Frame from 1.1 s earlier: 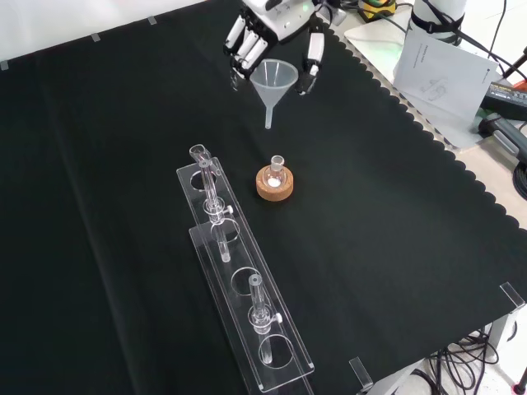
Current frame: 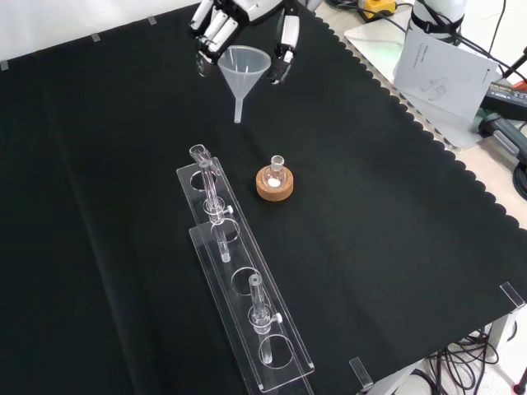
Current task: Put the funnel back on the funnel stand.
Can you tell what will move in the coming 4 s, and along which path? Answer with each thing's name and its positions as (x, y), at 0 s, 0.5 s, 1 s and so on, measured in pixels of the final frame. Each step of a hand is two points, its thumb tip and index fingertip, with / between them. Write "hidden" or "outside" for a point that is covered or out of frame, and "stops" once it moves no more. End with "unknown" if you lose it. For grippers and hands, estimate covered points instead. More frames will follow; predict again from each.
translucent plastic funnel: (243, 74) (226, 84) (216, 101) (210, 117) (204, 131) (204, 143) (201, 169) stops
white five-fingered robot hand: (273, 81)/(210, 72) (257, 93)/(192, 84) (248, 109)/(182, 103) (243, 125)/(177, 121) (237, 139)/(172, 137) (238, 152)/(171, 151) (245, 163)/(166, 170) (261, 154)/(172, 156) (269, 116)/(181, 106)

